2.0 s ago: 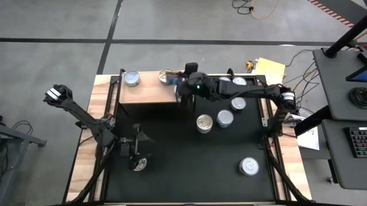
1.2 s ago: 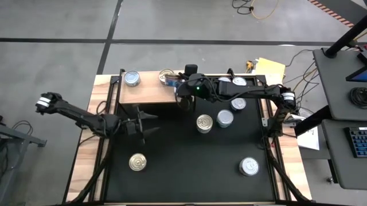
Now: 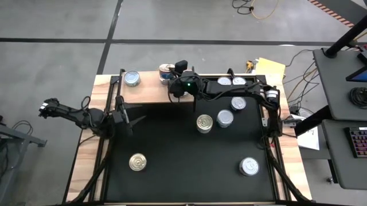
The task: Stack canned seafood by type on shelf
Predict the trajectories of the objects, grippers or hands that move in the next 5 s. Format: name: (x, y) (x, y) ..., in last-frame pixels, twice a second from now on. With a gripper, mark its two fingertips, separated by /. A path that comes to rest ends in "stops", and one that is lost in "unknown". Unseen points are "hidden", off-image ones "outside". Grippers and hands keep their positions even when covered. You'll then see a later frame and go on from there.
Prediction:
right gripper: (167, 67)/(165, 78) (167, 66)/(165, 78) (167, 66)/(165, 78) (166, 67)/(164, 79) (166, 69)/(163, 81) (166, 69)/(163, 81) (166, 69)/(163, 81) (167, 68)/(163, 82) (168, 68)/(163, 82) (170, 66)/(164, 83) (173, 70)/(168, 87)

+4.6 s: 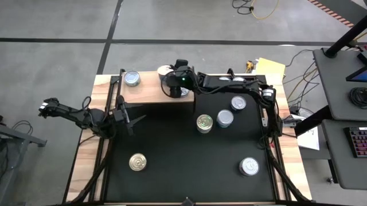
left gripper: (143, 105)/(146, 116) (144, 106)/(147, 117) (145, 107)/(148, 118) (151, 113)/(152, 123) (157, 121)/(158, 130) (162, 130)/(162, 140) (162, 137)/(159, 147) (161, 142)/(156, 153) (159, 143)/(155, 154) stops
right gripper: (170, 65)/(165, 83) (174, 71)/(169, 88) (178, 78)/(174, 94) (191, 99)/(188, 113) (205, 122)/(202, 134) (217, 130)/(212, 143) (221, 126)/(217, 138) (225, 118)/(220, 131) (228, 112)/(221, 126) (228, 114)/(221, 128) (227, 122)/(221, 136)

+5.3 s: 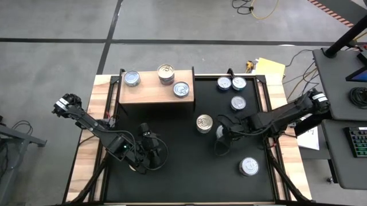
left gripper: (158, 141)/(154, 153) (158, 141)/(154, 153) (160, 140)/(156, 152) (164, 138)/(160, 152) stops

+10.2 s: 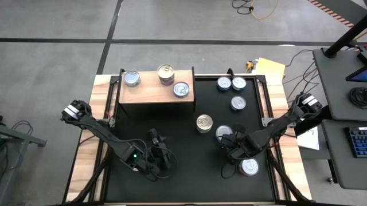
right gripper: (231, 128)/(217, 142) (231, 127)/(219, 142) (231, 127)/(222, 142) (231, 127)/(224, 142) (230, 127)/(224, 141) (229, 127)/(224, 140) (229, 126)/(224, 139) (230, 126)/(226, 140) stops

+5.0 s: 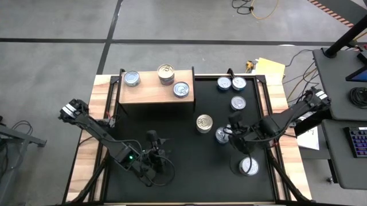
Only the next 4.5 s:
silver can with pale green label: (229, 131) (228, 132) (222, 134) (216, 133) (208, 134) (200, 140) (196, 138) (186, 144) (183, 144) (181, 143)
left gripper: (170, 139)/(171, 151) (170, 138)/(171, 151) (171, 138)/(172, 150) (171, 138)/(172, 149) (170, 137)/(172, 148) (168, 136)/(170, 147) (158, 136)/(160, 147) (166, 148)/(167, 160) (165, 139)/(172, 150) (169, 145)/(173, 161)
right gripper: (229, 125)/(227, 138) (226, 126)/(227, 138) (221, 128)/(222, 140) (215, 128)/(216, 138) (207, 129)/(209, 139) (199, 135)/(201, 144) (196, 134)/(197, 142) (188, 139)/(189, 148) (185, 140)/(186, 149) (183, 138)/(184, 148)

